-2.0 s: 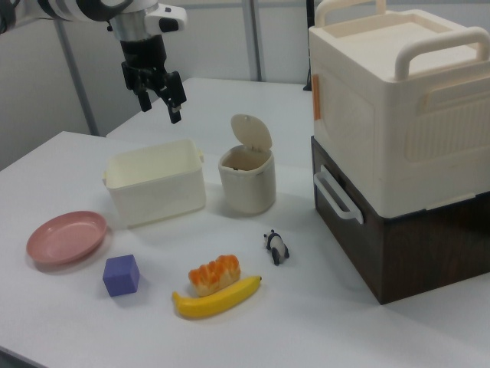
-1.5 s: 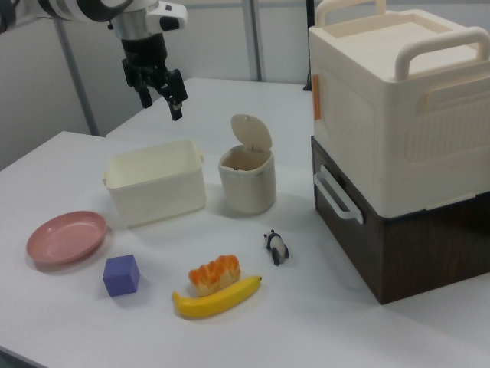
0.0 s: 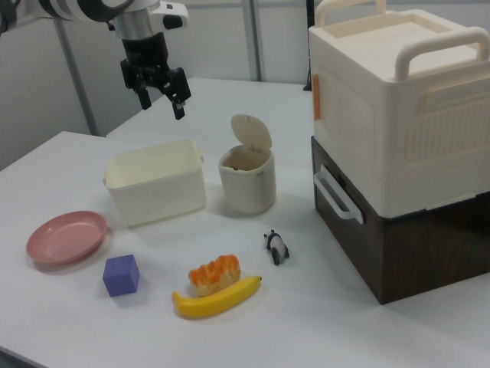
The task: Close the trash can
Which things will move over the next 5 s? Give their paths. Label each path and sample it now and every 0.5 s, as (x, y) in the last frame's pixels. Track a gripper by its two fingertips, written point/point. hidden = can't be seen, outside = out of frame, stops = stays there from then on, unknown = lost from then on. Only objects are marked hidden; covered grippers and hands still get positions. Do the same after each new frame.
gripper: (181, 118)/(151, 109) (181, 118)/(151, 109) (181, 115)/(167, 111) (207, 115)/(206, 115) (240, 92)/(240, 92) (259, 99)/(259, 99) (260, 111)/(260, 111) (257, 128)/(257, 128) (243, 142)/(243, 141) (241, 158)/(241, 158) (241, 169)/(241, 169)

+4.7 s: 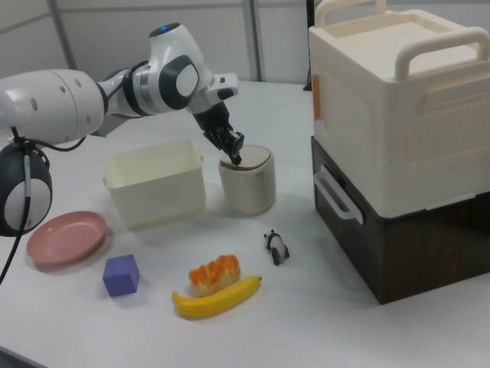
gripper: (241, 163)/(241, 163) (241, 169)/(241, 169) (241, 170)/(241, 170) (242, 165)/(242, 165) (241, 139)/(241, 139) (245, 123)/(245, 123) (247, 92)/(246, 92) (256, 120)/(255, 120) (259, 144)/(259, 143) (259, 158)/(259, 158) (259, 164)/(259, 164)

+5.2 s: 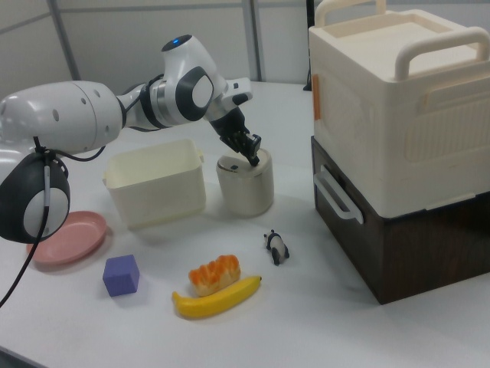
gripper: (259, 164)/(258, 164) (253, 162)/(253, 162) (252, 158)/(252, 158) (248, 160)/(247, 160) (240, 156)/(240, 156) (240, 158)/(240, 158) (240, 166)/(240, 166) (240, 168)/(240, 168) (238, 144)/(238, 144) (200, 118)/(200, 118) (174, 124)/(162, 121)

